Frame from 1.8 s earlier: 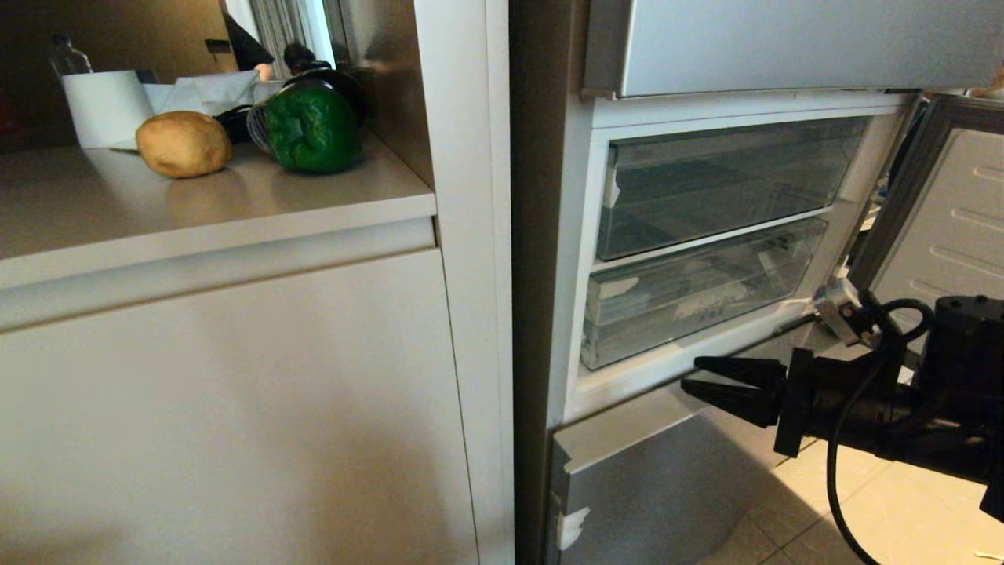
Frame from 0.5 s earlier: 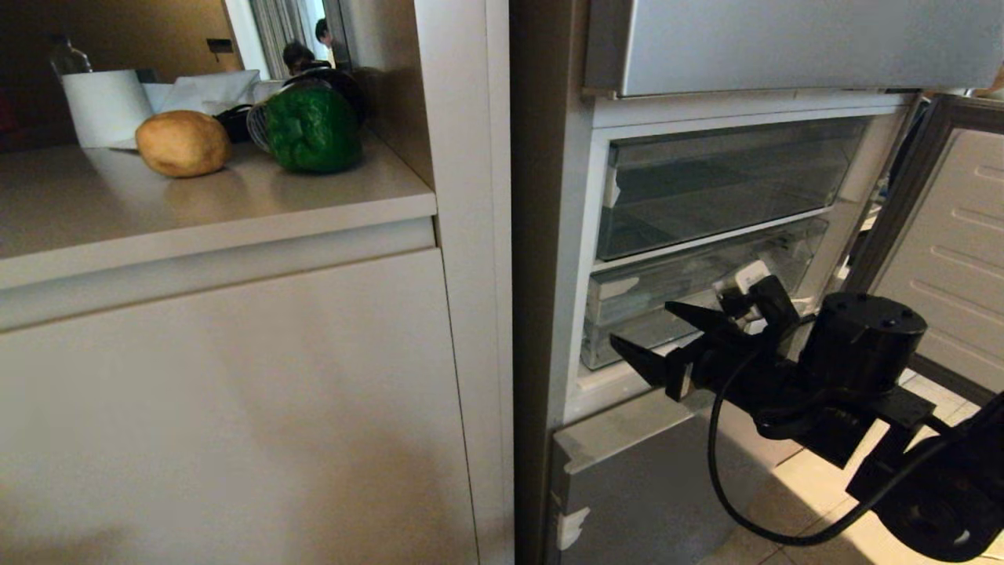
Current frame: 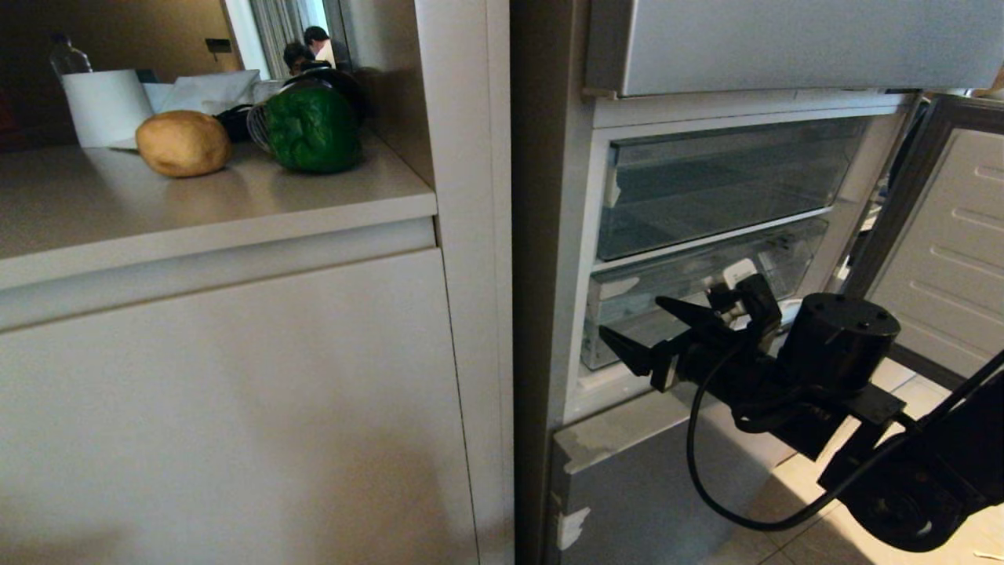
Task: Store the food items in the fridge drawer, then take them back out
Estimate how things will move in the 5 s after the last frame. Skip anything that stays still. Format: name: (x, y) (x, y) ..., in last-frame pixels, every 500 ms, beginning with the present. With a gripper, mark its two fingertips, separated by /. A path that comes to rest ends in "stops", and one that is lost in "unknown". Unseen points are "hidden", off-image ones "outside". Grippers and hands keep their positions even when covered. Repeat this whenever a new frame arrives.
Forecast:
robot's right gripper: (606, 327)/(663, 297) (601, 316)/(660, 291) (603, 309)/(665, 288) (594, 321)/(656, 296) (588, 322)/(651, 296) (598, 316)/(643, 298) (616, 304)/(618, 303) (614, 308)/(615, 307) (605, 310)/(623, 303) (589, 312)/(636, 293) (583, 313)/(639, 292)

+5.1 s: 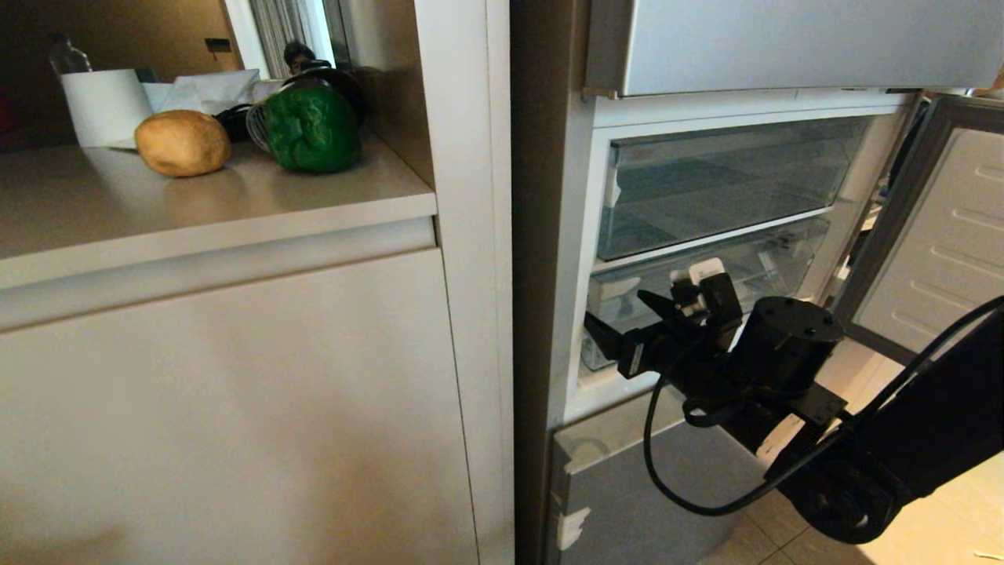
clear plastic fridge drawer: (701, 293) (701, 293) (701, 293) (704, 295) (711, 302) (723, 313) (732, 323) (735, 329) (744, 335) stops
robot's right gripper: (583, 312)/(641, 291) (583, 313)/(643, 290) (606, 305)/(611, 303) (605, 309)/(607, 308) (610, 321)/(612, 320) (618, 344)/(620, 343) (645, 367)/(647, 366) (664, 392)/(667, 391) (659, 415)/(703, 381) (710, 390)/(776, 338) (889, 341)/(930, 313)

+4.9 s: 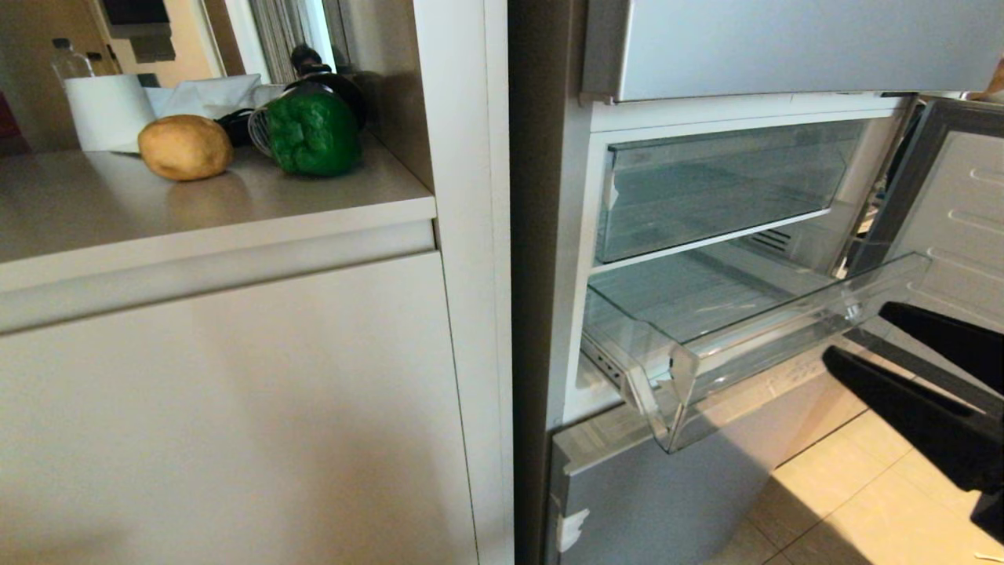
clear plastic fridge drawer: (744, 336) (744, 336) (744, 336) (744, 336) (744, 336) (738, 351) (729, 374) (721, 395) (717, 405) stops
robot's right gripper: (839, 344)/(892, 303) outside outside outside outside outside outside outside outside outside (827, 378)/(828, 378)

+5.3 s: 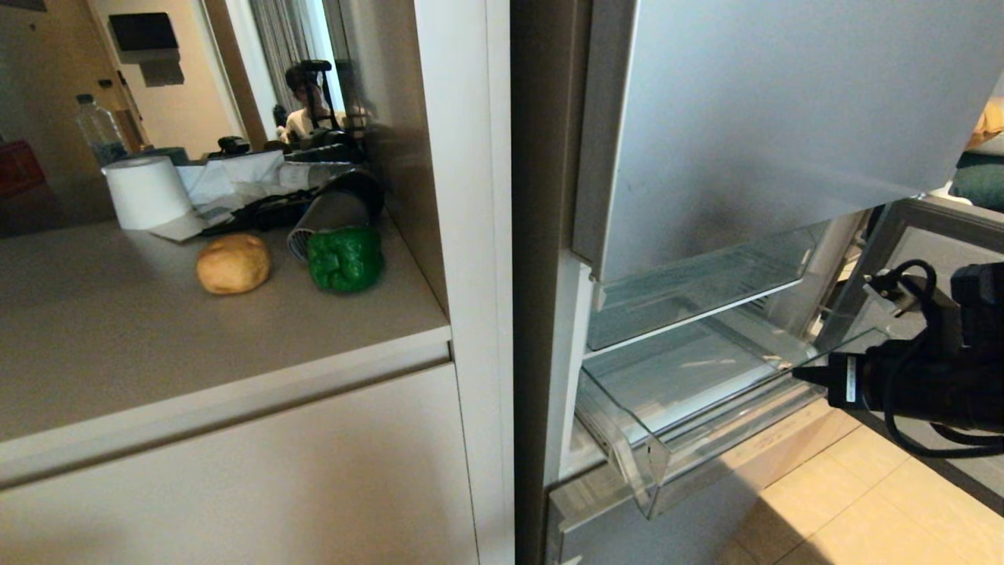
clear plastic fridge drawer: (717, 405) (717, 405) (723, 409) (739, 427) (750, 438) (761, 445) (770, 451) stops
robot's right gripper: (797, 368)/(799, 368) (783, 359)/(784, 359) (779, 359)/(780, 359) (800, 381)/(801, 381) (817, 395)/(819, 396) (847, 418)/(849, 418) (864, 435)/(866, 435) (881, 442)/(883, 442) (875, 400)/(876, 400) (995, 429)/(997, 428) outside

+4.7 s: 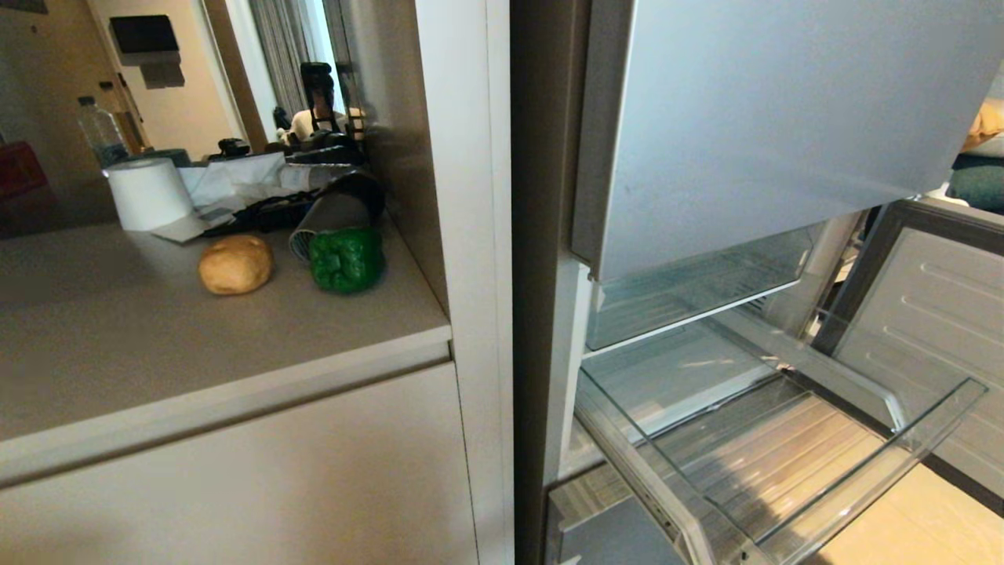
clear plastic fridge drawer: (773, 452) (773, 452) (773, 452) (773, 452) (773, 452) (804, 459) (874, 476) (881, 479) (880, 487) (879, 494) (875, 498)

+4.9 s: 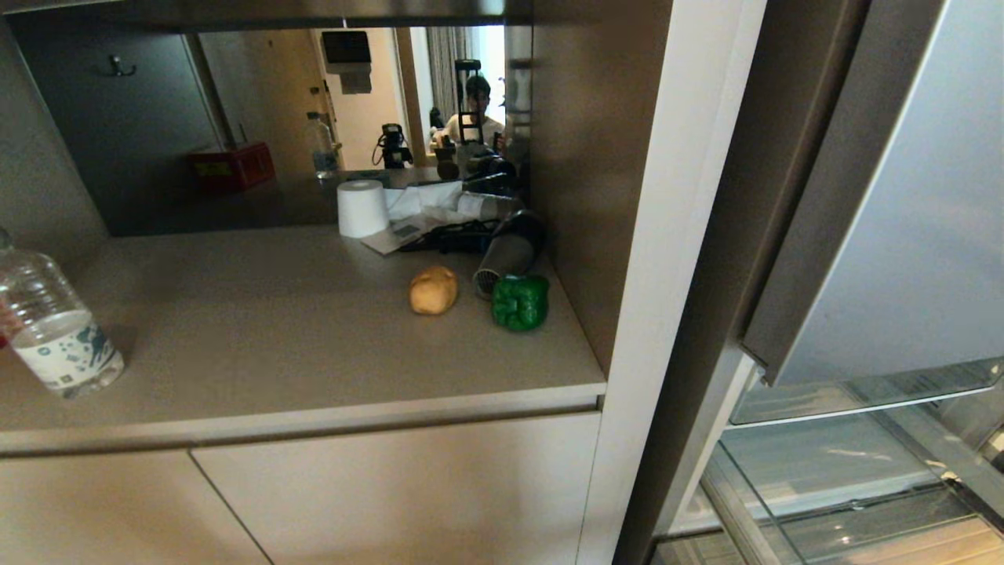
clear plastic fridge drawer: (875, 498) (875, 499) (875, 499) (874, 498) (860, 487) (848, 474) (846, 474) (867, 480) (907, 497) (922, 504) (922, 504)

